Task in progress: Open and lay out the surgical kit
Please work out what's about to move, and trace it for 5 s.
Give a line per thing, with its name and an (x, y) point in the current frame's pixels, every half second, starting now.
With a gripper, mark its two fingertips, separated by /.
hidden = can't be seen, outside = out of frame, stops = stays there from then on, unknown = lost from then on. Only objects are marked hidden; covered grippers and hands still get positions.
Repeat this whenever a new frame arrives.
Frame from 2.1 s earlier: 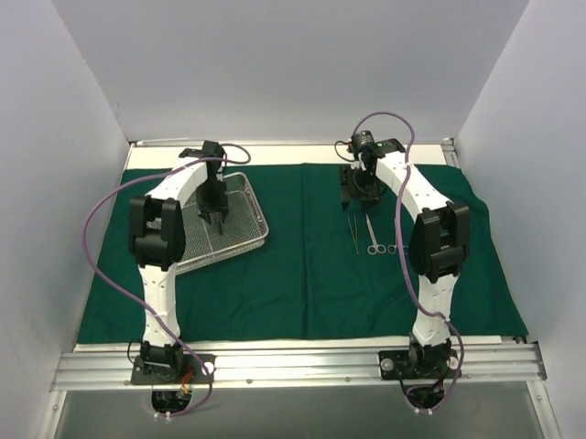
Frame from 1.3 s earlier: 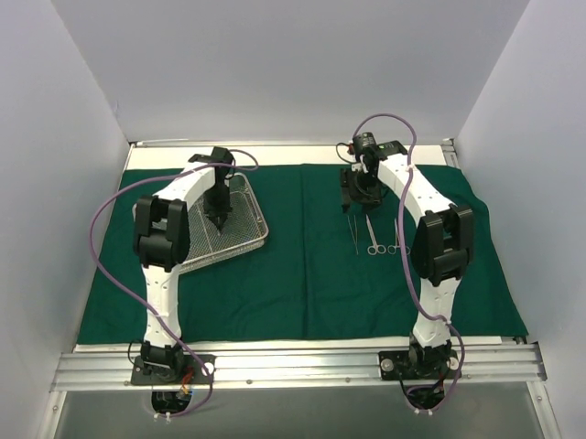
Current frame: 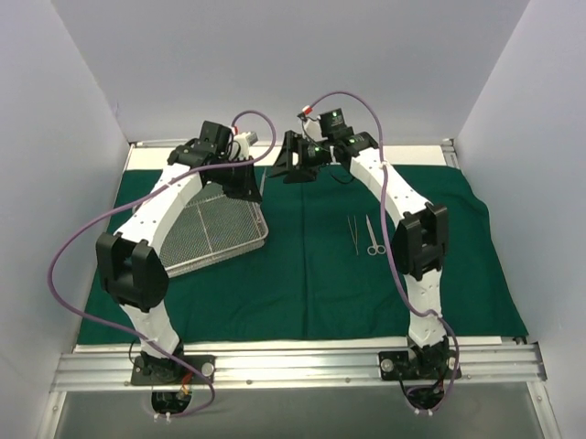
flat steel scalpel handle: (263, 184) (268, 199) (277, 198) (281, 184) (278, 190) (278, 207) (287, 230) (297, 248) (303, 257) stops
left gripper: (260, 202)/(262, 199) (267, 206)/(270, 203) (275, 205)/(277, 202) (281, 202)/(284, 200) (276, 212)/(279, 209) (272, 229)/(274, 226) (277, 252)/(281, 249) (288, 267)/(292, 264) (294, 274)/(298, 271) stops
right gripper: (269, 177)/(284, 182) (267, 182)/(277, 185) (276, 180)/(280, 182) (279, 167)/(283, 170) (287, 163)/(292, 166) (298, 186)/(308, 194) (305, 228)/(320, 241) (303, 236)/(315, 243) (300, 246)/(311, 255) (298, 251)/(309, 259) (296, 254)/(304, 260)

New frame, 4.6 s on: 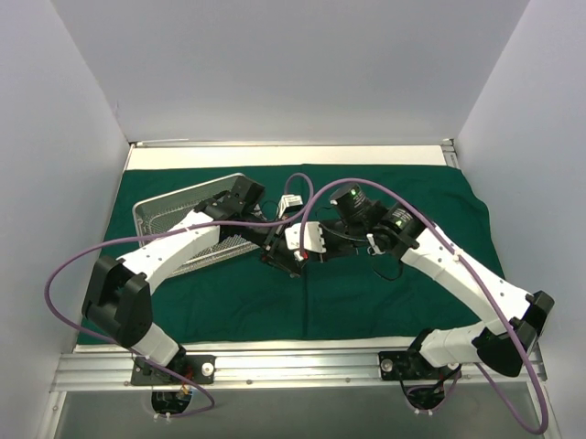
flat steel scalpel handle: (305, 258) (303, 254) (313, 231) (326, 217) (331, 228) (335, 236) stops
left gripper: (299, 275)/(302, 273) (295, 273)/(301, 268) (243, 244)/(261, 234) (180, 228)/(205, 209) (172, 230)/(198, 211) (167, 231)/(194, 213) (165, 232)/(191, 216) (158, 234)/(179, 225) (152, 236)/(168, 232) (151, 239)/(162, 237) (152, 242)/(158, 241)
right gripper: (298, 252)/(308, 261) (296, 255)/(302, 260) (313, 236)/(317, 239) (331, 227)/(334, 228) (332, 237)/(336, 237) (333, 245)/(338, 245) (331, 243)/(340, 243) (329, 227)/(343, 227) (328, 218)/(345, 217) (330, 220)/(347, 219) (333, 220)/(350, 218)

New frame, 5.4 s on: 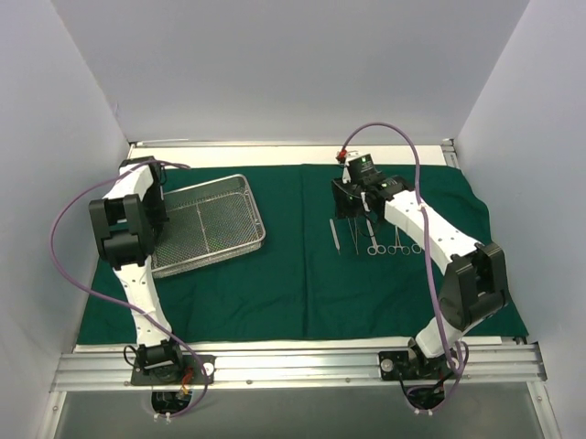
thin steel tweezers: (153, 251) (164, 231) (183, 216) (212, 207) (220, 203) (221, 203) (222, 203) (223, 203) (231, 199) (259, 184) (286, 174)
left gripper: (152, 241)/(156, 240) (162, 224)/(165, 223) (181, 210)/(184, 209) (209, 202)/(212, 200) (217, 200)/(220, 198) (218, 199)/(221, 197) (219, 199)/(222, 197) (220, 199)/(223, 197) (229, 196)/(231, 193) (257, 182)/(258, 179) (283, 171)/(284, 168)
right gripper: (338, 218)/(353, 217) (337, 221)/(352, 220) (333, 229)/(349, 228) (330, 240)/(345, 238) (331, 243)/(341, 242) (334, 244)/(339, 244) (333, 243)/(336, 243) (327, 241)/(331, 241) (323, 236)/(329, 235) (305, 204)/(312, 204) (286, 188)/(294, 187)

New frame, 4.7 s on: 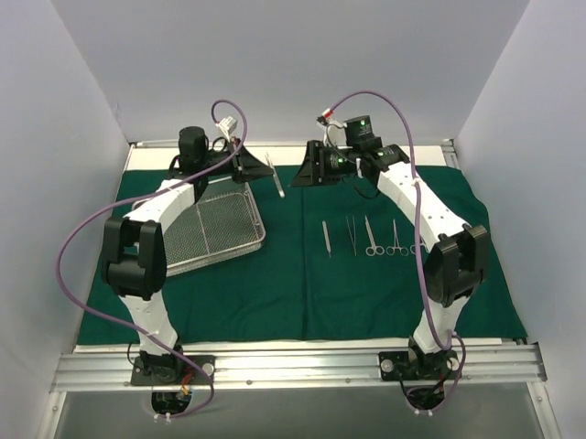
thin steel tweezers: (275, 176) (296, 177) (321, 199) (338, 220) (341, 235) stops
left gripper: (272, 174)/(274, 170) (278, 170)/(281, 167) (224, 173)/(238, 167) (177, 187)/(201, 178) (156, 209)/(185, 195) (158, 210)/(187, 197) (145, 215)/(174, 200) (123, 224)/(152, 209) (120, 231)/(140, 215) (121, 242)/(130, 229) (125, 253)/(130, 246)
right gripper: (291, 185)/(299, 185) (289, 195)/(297, 192) (318, 219)/(324, 218) (339, 239)/(342, 239) (342, 250)/(346, 250) (341, 252)/(348, 252) (345, 217)/(356, 217) (415, 209)/(427, 211) (426, 219)/(436, 221) (427, 226)/(437, 227) (427, 226)/(437, 227)

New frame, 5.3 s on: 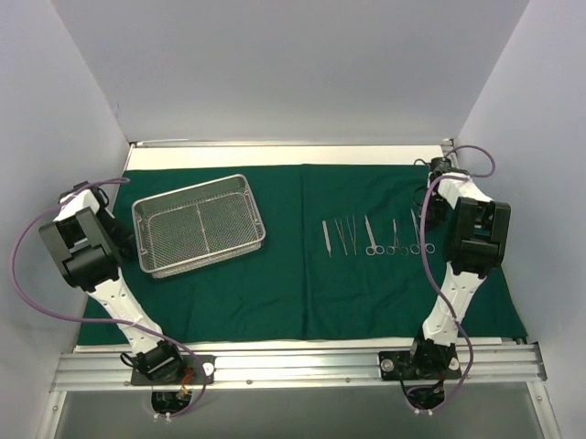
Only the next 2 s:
left gripper: (128, 259)/(132, 254) (127, 261)/(131, 256) (119, 246)/(128, 238) (108, 223)/(126, 209) (106, 216)/(131, 191)
right gripper: (427, 226)/(437, 227) (429, 226)/(438, 227) (424, 217)/(435, 218) (412, 203)/(428, 206) (384, 196)/(403, 202)

